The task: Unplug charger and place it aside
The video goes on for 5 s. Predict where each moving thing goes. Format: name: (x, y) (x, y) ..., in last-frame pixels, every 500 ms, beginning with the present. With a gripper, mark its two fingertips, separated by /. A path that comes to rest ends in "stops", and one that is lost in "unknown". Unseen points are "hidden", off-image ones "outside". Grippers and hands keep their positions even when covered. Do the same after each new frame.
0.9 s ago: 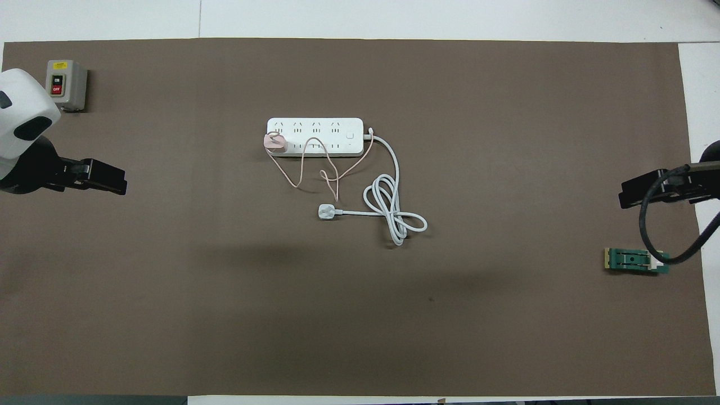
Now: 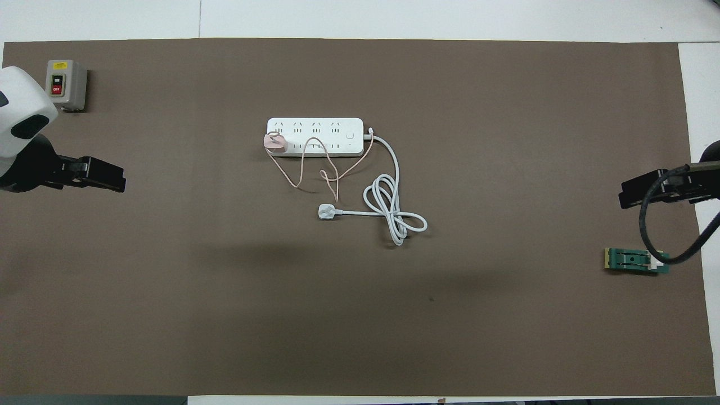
robot's left gripper: (119, 184)/(62, 182) (122, 183)/(63, 186) (161, 151)/(110, 178) (200, 116)/(171, 157) (238, 99)/(232, 142) (262, 115)/(259, 155) (275, 126)/(272, 165) (276, 129)/(274, 168) (277, 136)/(276, 157) (277, 136)/(276, 150) (277, 136)/(276, 150)
robot's right gripper: (689, 195)/(625, 200) (686, 194)/(623, 197) (574, 196)/(523, 174) (445, 187)/(413, 151) (362, 166)/(346, 126) (340, 158)/(331, 119) stops

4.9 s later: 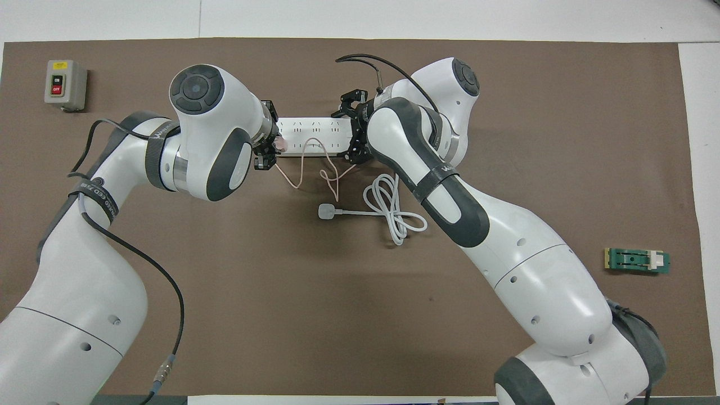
pink charger with cable: (274, 142) (262, 135) (156, 139) (80, 146) (74, 157) (97, 164) (105, 162) stops
robot's left gripper: (277, 136)/(276, 150) (267, 130)/(266, 144) (181, 122)/(176, 137) (55, 149)/(45, 164) (97, 147)/(85, 160) (97, 156)/(86, 169) (98, 145)/(74, 175) (91, 139)/(51, 172) (78, 147)/(23, 171) (89, 177)/(26, 189) (97, 181)/(36, 185)
robot's right gripper: (339, 154)/(334, 119) (339, 154)/(334, 119) (340, 153)/(334, 117) (371, 118)/(368, 74) (467, 121)/(450, 71) (562, 134)/(518, 99) (648, 120)/(587, 118) (699, 169)/(636, 171) (696, 189)/(633, 191) stops

